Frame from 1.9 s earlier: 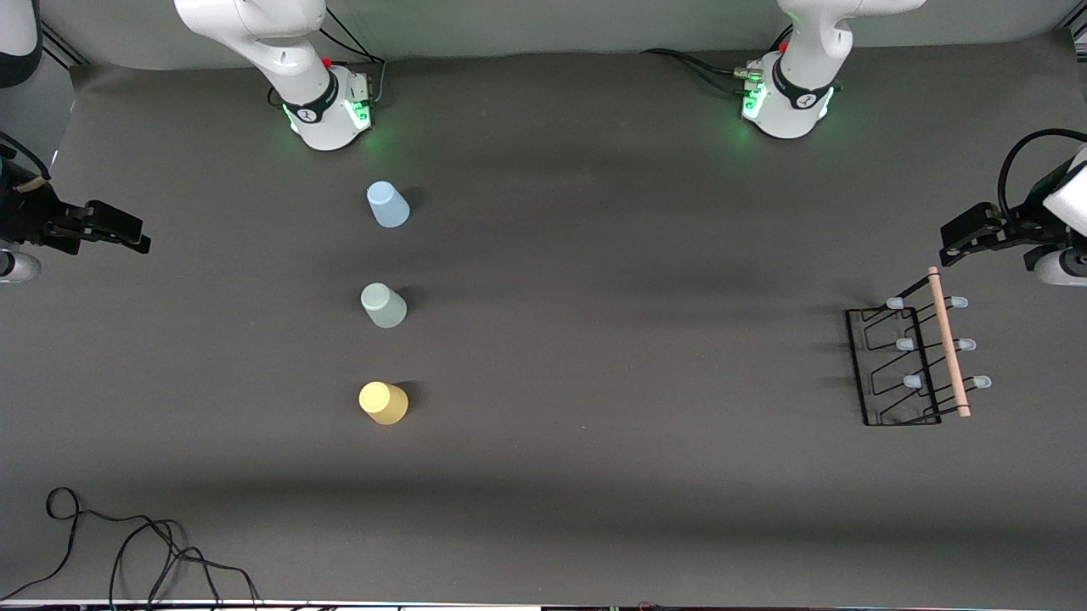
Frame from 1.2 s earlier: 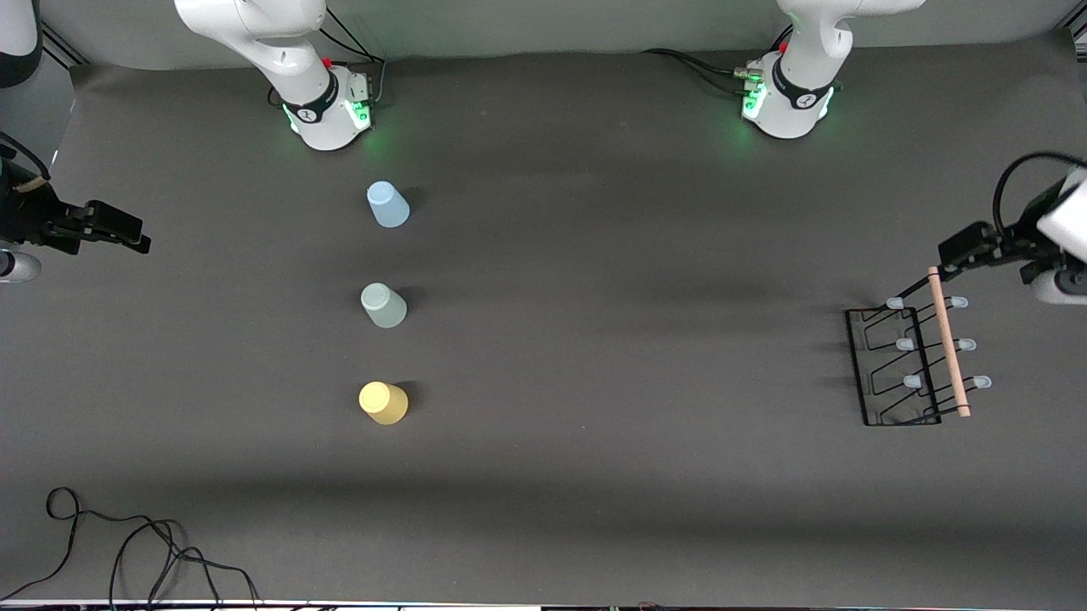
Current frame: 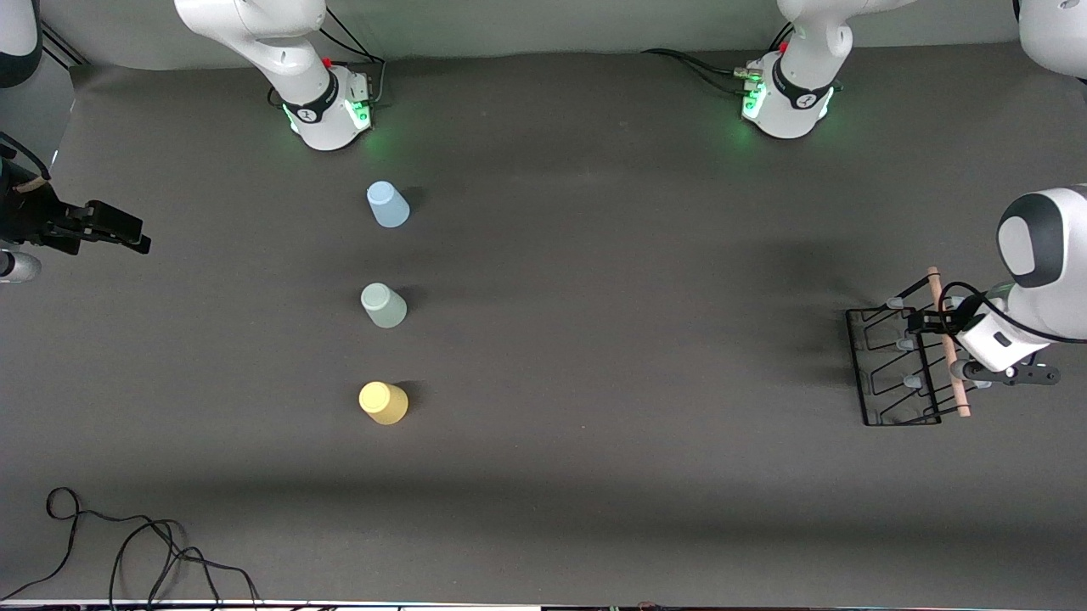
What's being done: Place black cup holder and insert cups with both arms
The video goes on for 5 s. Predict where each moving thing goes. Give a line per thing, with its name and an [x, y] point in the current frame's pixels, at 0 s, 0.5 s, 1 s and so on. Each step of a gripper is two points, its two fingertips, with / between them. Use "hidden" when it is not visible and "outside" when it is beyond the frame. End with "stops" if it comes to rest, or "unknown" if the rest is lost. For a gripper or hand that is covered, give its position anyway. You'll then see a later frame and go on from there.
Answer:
black wire cup holder with wooden handle: [912, 353] [910, 351] [882, 351] [753, 343] [653, 324] [554, 304] [537, 304] stops
robot's left gripper: [913, 327]/[949, 329] [931, 330]/[937, 331] [903, 330]/[909, 330] [757, 316]/[763, 316] [618, 288]/[624, 288] [533, 279]/[538, 279] [524, 281]/[529, 281] [515, 274]/[529, 275] [505, 281]/[555, 282] [619, 281]/[679, 279] [824, 277]/[889, 276]
robot's right gripper: [81, 248]/[146, 247] [81, 248]/[146, 247] [81, 248]/[146, 247] [81, 248]/[146, 247] [81, 248]/[146, 247] [82, 248]/[146, 247] [152, 255]/[211, 261] [250, 277]/[303, 284] [309, 289]/[355, 296] [337, 305]/[379, 311] [356, 310]/[396, 316]

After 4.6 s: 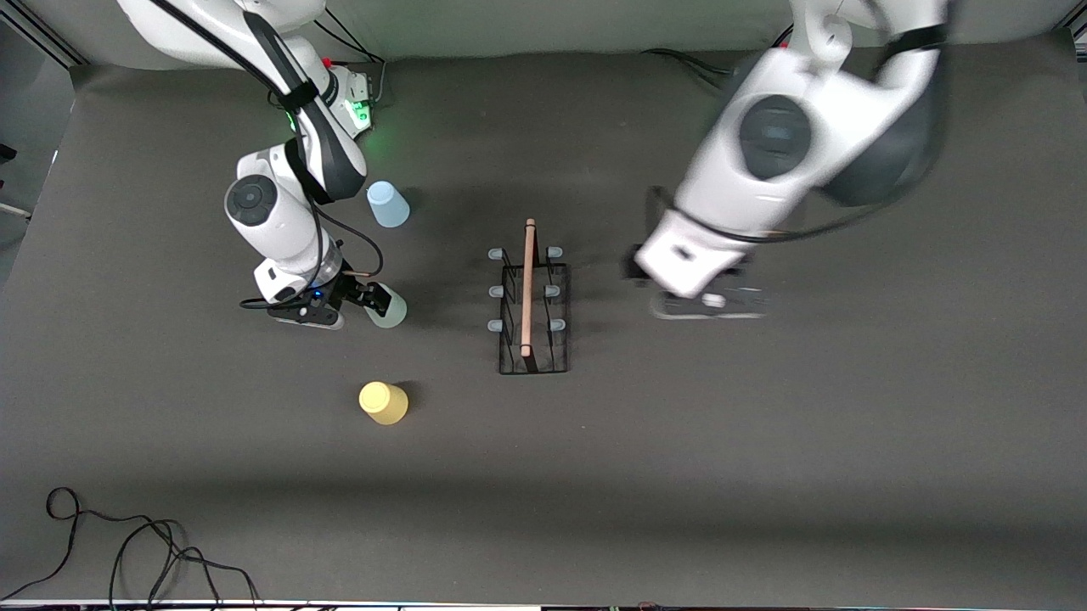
pale green cup: [384, 305] [385, 307] [387, 308] [385, 308] [371, 281] [434, 257] [484, 259] [497, 261] stops
robot's left gripper: [641, 281]/[702, 279] [841, 275]/[906, 275] [916, 260]/[988, 260] [956, 235]/[1029, 237] [925, 259]/[998, 265] [931, 239]/[1005, 246] stops
robot's right gripper: [339, 306]/[381, 312] [359, 309]/[398, 315] [368, 303]/[406, 309] [370, 303]/[401, 308] [351, 273]/[384, 281] [423, 244]/[457, 257] [475, 249]/[507, 263] [479, 248]/[518, 266] [457, 253]/[500, 272] [356, 300]/[407, 311] [318, 355]/[365, 363]

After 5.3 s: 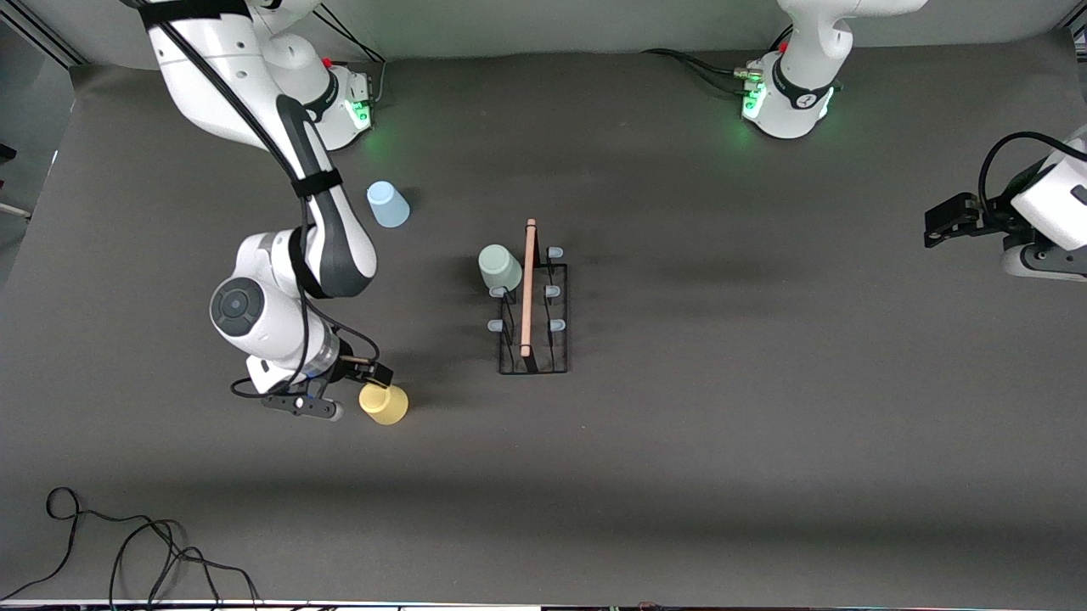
yellow cup: [384, 402] [384, 403] [384, 404] [384, 404] [397, 367] [444, 330] [477, 318] [486, 325] [497, 332] stops
robot's left gripper: [930, 241]/[1003, 246] [933, 241]/[1006, 246] [934, 242]/[1007, 247] [934, 242]/[1007, 247] [935, 242]/[1008, 247] [936, 242]/[1009, 247] [945, 243]/[1018, 246] stops
robot's right gripper: [339, 375]/[382, 383] [346, 393]/[390, 401] [352, 396]/[393, 405] [363, 402]/[392, 409] [361, 366]/[392, 375] [432, 315]/[464, 329] [460, 306]/[490, 321] [468, 317]/[498, 333] [464, 315]/[501, 335] [417, 306]/[461, 329] [257, 263]/[312, 279]

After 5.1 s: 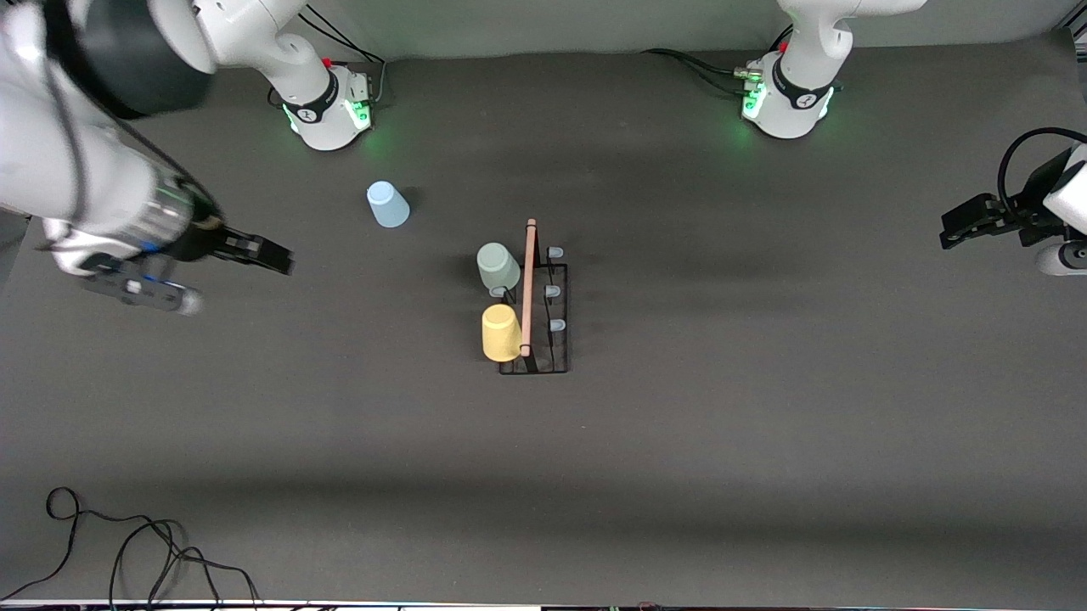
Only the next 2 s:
robot's right gripper: [226, 253]/[283, 267] [149, 248]/[211, 258] [154, 248]/[216, 257] [147, 253]/[208, 261] [134, 255]/[196, 260]

